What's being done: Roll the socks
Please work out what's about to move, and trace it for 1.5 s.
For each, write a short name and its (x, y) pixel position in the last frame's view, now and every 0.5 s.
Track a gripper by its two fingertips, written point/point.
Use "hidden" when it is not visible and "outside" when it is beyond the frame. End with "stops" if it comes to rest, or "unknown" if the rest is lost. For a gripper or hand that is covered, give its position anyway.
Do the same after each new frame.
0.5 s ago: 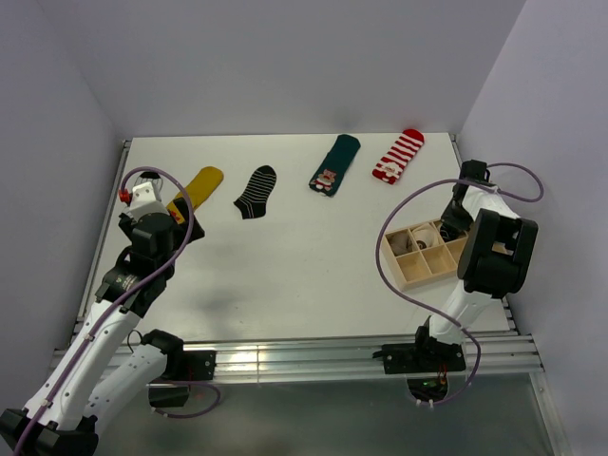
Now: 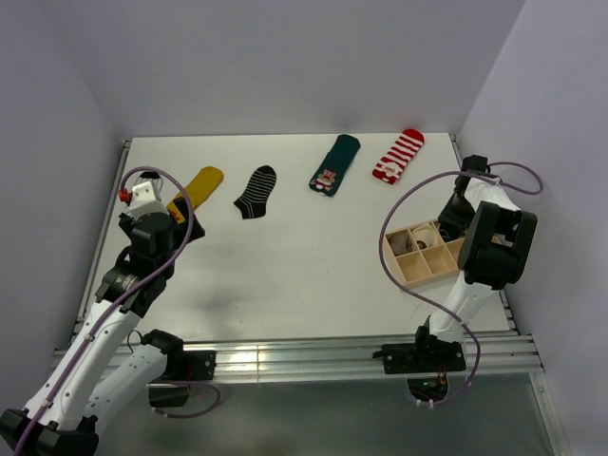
robot's left gripper: (158, 227)/(192, 215) (153, 228)/(187, 214) (134, 229)/(168, 211) (96, 241)/(129, 219)
robot's right gripper: (445, 229)/(452, 233) (473, 175)/(491, 190) (489, 185)/(521, 212) (488, 232)/(520, 252)

